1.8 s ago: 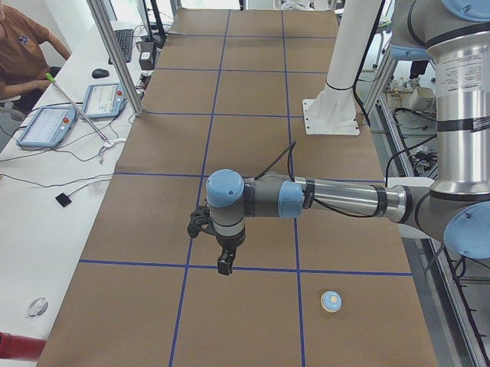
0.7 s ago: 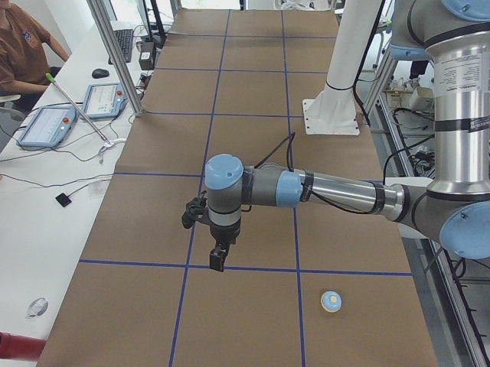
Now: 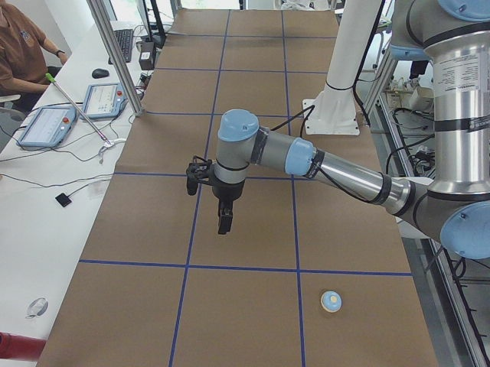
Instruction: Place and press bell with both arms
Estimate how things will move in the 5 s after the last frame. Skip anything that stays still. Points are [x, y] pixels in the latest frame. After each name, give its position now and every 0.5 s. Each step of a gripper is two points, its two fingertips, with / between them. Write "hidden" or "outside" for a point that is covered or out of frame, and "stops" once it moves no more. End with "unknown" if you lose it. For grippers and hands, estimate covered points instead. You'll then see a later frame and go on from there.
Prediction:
robot's left gripper: [221, 233]/[222, 209] [227, 236]/[218, 216] [255, 238]/[237, 226] [291, 254]/[267, 249] [315, 263]/[288, 264] [328, 273]/[303, 278] [337, 281]/[312, 288] [341, 289]/[316, 296] [342, 294]/[317, 300] [342, 297]/[317, 303] [342, 300]/[321, 305]

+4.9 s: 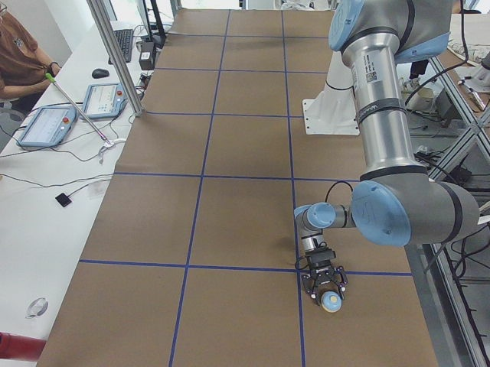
small blue bell: [331, 301] [336, 302] [341, 303] [316, 292] [254, 265] [206, 230] [174, 185] [181, 138] [189, 108] [198, 99] [210, 100]
robot's left gripper: [342, 300]/[319, 305] [344, 302]/[326, 306] [353, 307]/[334, 310] [341, 302]/[321, 303] [259, 273]/[243, 270] [206, 236]/[194, 231] [175, 191]/[168, 181] [176, 142]/[175, 131] [186, 112]/[190, 104] [193, 100]/[200, 93] [207, 104]/[215, 98]

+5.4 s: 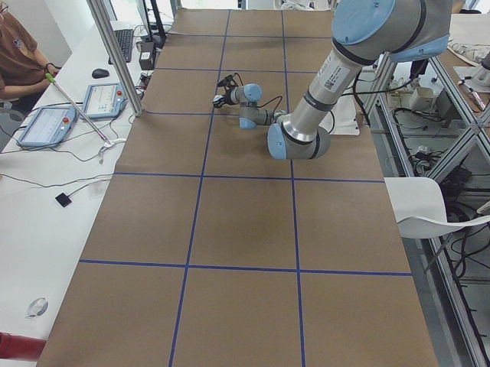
small blue bell: [218, 101] [222, 100] [225, 101] [228, 102] [230, 104] [232, 106] hidden hidden hidden [232, 106] [232, 106]
robot's left gripper: [214, 103]/[222, 97] [219, 103]/[227, 97] [221, 103]/[229, 97] [224, 106]/[232, 100] [225, 105]/[233, 99] [224, 105]/[235, 95] [211, 105]/[222, 94] [190, 126]/[200, 112] [177, 159]/[191, 145] [174, 187]/[189, 171] [172, 205]/[186, 188]
robot's right gripper: [239, 9]/[239, 4] [239, 9]/[239, 4] [239, 9]/[239, 4] [239, 9]/[239, 4] [239, 9]/[239, 4] [239, 9]/[239, 4] [236, 8]/[236, 3] [229, 13]/[229, 8] [222, 28]/[223, 23] [223, 50]/[226, 43] [230, 72]/[234, 64]

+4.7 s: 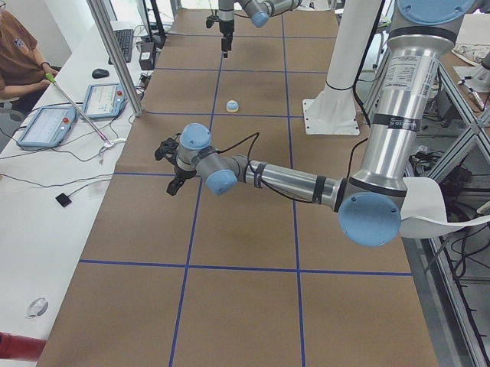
robot's left gripper: [174, 193]/[188, 176] [171, 208]/[185, 192] [172, 213]/[185, 196] [172, 214]/[185, 197] [172, 213]/[185, 196] [171, 212]/[184, 195] [171, 212]/[184, 195] [171, 211]/[184, 195] [172, 212]/[185, 195] [171, 218]/[185, 200] [165, 241]/[183, 222]
robot's right gripper: [225, 58]/[229, 51] [229, 77]/[233, 69] [227, 89]/[227, 89] [227, 97]/[227, 97] [228, 101]/[228, 101] [231, 103]/[231, 103] [230, 102]/[230, 102] [222, 88]/[222, 88] [219, 66]/[221, 62] [223, 41]/[223, 32] [232, 17]/[228, 8]

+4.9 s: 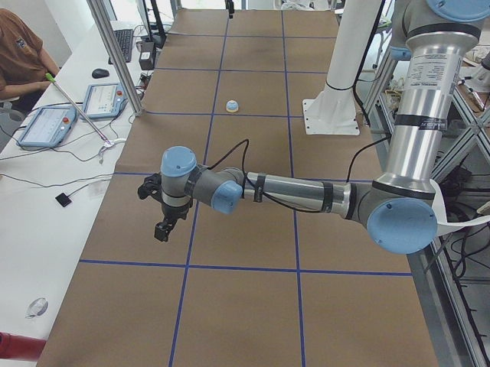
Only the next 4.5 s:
robot's left gripper: [166, 239]/[183, 219] [178, 263]/[196, 241] [188, 267]/[204, 243] [196, 261]/[209, 237] [201, 269]/[213, 243] [206, 276]/[217, 249] stops
robot's right gripper: [231, 19]/[227, 10] [241, 9]/[238, 1] [247, 10]/[244, 2] [250, 12]/[248, 6] stops

